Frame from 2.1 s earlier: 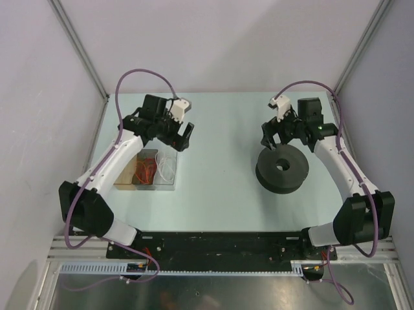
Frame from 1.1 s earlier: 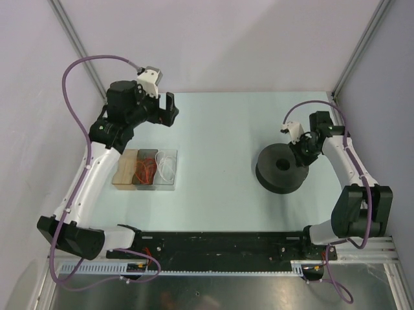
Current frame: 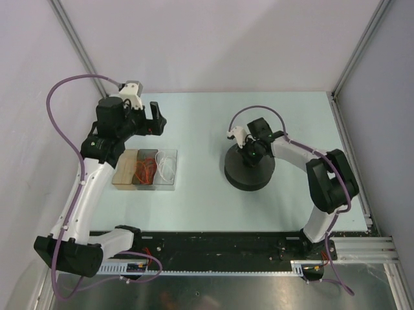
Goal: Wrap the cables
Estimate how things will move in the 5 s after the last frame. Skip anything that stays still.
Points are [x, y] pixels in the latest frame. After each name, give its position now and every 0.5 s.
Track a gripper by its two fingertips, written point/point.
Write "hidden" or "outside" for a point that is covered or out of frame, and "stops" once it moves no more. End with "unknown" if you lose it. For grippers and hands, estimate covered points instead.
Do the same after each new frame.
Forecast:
dark grey spool: [250, 167] [232, 150] [227, 148] stops
thin white cable: [166, 167] [166, 167] [166, 167] [166, 167] [166, 167] [165, 161] [169, 119] [191, 63] [209, 67] [206, 68] [201, 76]
robot's left gripper: [142, 118]/[165, 120] [134, 130]/[156, 131] [140, 141]/[160, 146] [157, 160]/[168, 161] [163, 164]/[172, 162] [168, 160]/[168, 160] [170, 83]/[170, 83] [186, 8]/[186, 8] [196, 5]/[196, 5] [197, 7]/[197, 7] outside
robot's right gripper: [246, 163]/[246, 163] [224, 145]/[224, 145] [233, 130]/[235, 127] [243, 114]/[252, 108] [246, 113]/[256, 106] [246, 111]/[261, 101] [237, 111]/[252, 97] [221, 117]/[233, 100] [208, 148]/[215, 130] [195, 174]/[194, 153] [202, 167]/[202, 167]

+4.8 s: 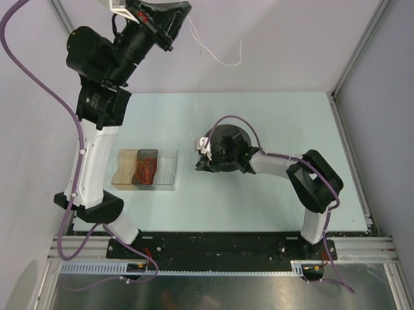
thin white cable: [202, 67] [207, 97] [243, 136] [249, 159] [249, 169] [251, 170] [251, 170] [252, 170] [249, 162] [233, 133] [230, 133]
robot's left gripper: [189, 2]/[189, 2] [147, 16]/[147, 16] [195, 106]/[195, 106] [208, 174]/[208, 174] [196, 184]/[197, 189] [212, 178]/[209, 194] [232, 195]/[223, 206] [232, 200]/[228, 203] [217, 143]/[217, 143] [138, 82]/[138, 82] [113, 88]/[113, 88]
robot's right gripper: [196, 169]/[196, 166] [259, 137]/[259, 137] [308, 165]/[308, 165] [305, 168]/[305, 168] [309, 168]/[309, 168] [308, 170]/[308, 170] [303, 174]/[303, 174] [302, 177]/[302, 177] [315, 180]/[315, 180] [334, 191]/[334, 191] [341, 196]/[341, 196]

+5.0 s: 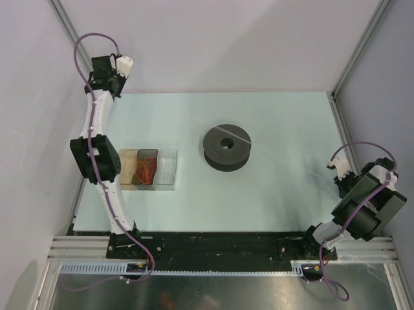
thin white cable: [230, 133] [230, 138] [230, 143] [227, 147] [226, 149] [227, 149] [240, 156] [246, 165] [261, 168] [265, 170] [265, 170]
robot's left gripper: [114, 89]/[114, 89] [117, 96]/[117, 96] [118, 102]/[118, 102] [111, 111]/[111, 111] [108, 113]/[108, 113] [114, 108]/[114, 108] [177, 71]/[177, 71] [228, 113]/[228, 113] [254, 122]/[254, 122] [259, 120]/[259, 120] [262, 121]/[262, 121]
robot's right gripper: [341, 196]/[341, 196] [342, 198]/[342, 198] [342, 200]/[342, 200] [340, 200]/[340, 200] [340, 200]/[340, 200] [337, 196]/[337, 196] [333, 197]/[339, 191] [311, 186]/[324, 170] [290, 164]/[305, 148] [270, 141]/[281, 130] [264, 130]/[264, 130]

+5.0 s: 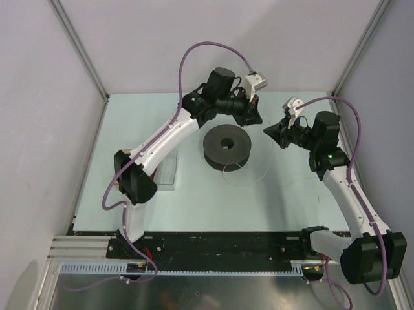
thin white cable: [265, 170] [267, 175] [264, 177] [263, 177] [262, 175] [259, 172] [254, 169] stops
robot's left gripper: [261, 120]/[262, 121] [225, 107]/[228, 122] [241, 132]/[240, 139] [243, 144]/[242, 149] [243, 142]/[243, 142] [240, 114]/[240, 114] [232, 108]/[232, 108] [227, 95]/[227, 95] [235, 99]/[235, 99] stops
robot's right gripper: [264, 130]/[264, 130] [264, 142]/[264, 142] [253, 151]/[253, 151] [250, 155]/[250, 155] [249, 153]/[249, 153] [236, 134]/[236, 134] [226, 128]/[226, 128] [227, 132]/[239, 118] [230, 122]/[242, 110] [232, 117]/[244, 105] [231, 112]/[241, 102]

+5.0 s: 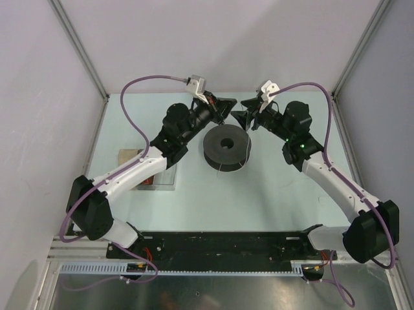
thin white cable: [254, 167] [250, 167] [252, 167] [252, 167] [275, 165] [292, 169] [298, 169] [298, 169] [298, 170] [297, 171] [295, 172]
robot's left gripper: [236, 100]/[236, 100] [235, 99]/[235, 99] [234, 98]/[234, 98] [234, 98]/[234, 98] [208, 107]/[221, 111] [202, 134]/[214, 133] [211, 136]/[219, 135] [191, 121]/[206, 122] [197, 129]/[208, 126] [215, 141]/[221, 138] [221, 140]/[221, 140]
robot's right gripper: [231, 112]/[240, 102] [230, 111]/[234, 107] [230, 108]/[231, 107] [232, 107]/[232, 107] [269, 103]/[269, 103] [332, 127]/[332, 127] [324, 134]/[324, 134] [314, 135]/[314, 135] [306, 139]/[306, 139] [303, 142]/[303, 142] [297, 142]/[297, 142]

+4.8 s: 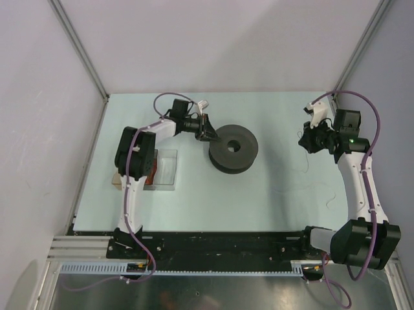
dark grey spool: [234, 149] [223, 153] [221, 169] [220, 168] [218, 168] [216, 168] [215, 169] [214, 169] stops
thin white cable: [296, 171] [292, 173] [285, 176] [281, 177] [278, 177] [275, 177] stops
robot's left gripper: [221, 140]/[221, 140] [215, 147]/[215, 147] [214, 171]/[214, 171] [213, 160]/[213, 174] [203, 126]/[206, 144] [214, 152]/[214, 162] [217, 149]/[218, 157] [219, 151]/[219, 155] stops
robot's right gripper: [300, 142]/[300, 142] [277, 146]/[277, 146] [253, 154]/[253, 154] [239, 156]/[239, 156] [232, 159]/[232, 159] [226, 157]/[226, 157] [223, 155]/[223, 155] [222, 157]/[222, 157] [221, 161]/[222, 156] [232, 158]/[237, 145] [222, 159]/[226, 147]

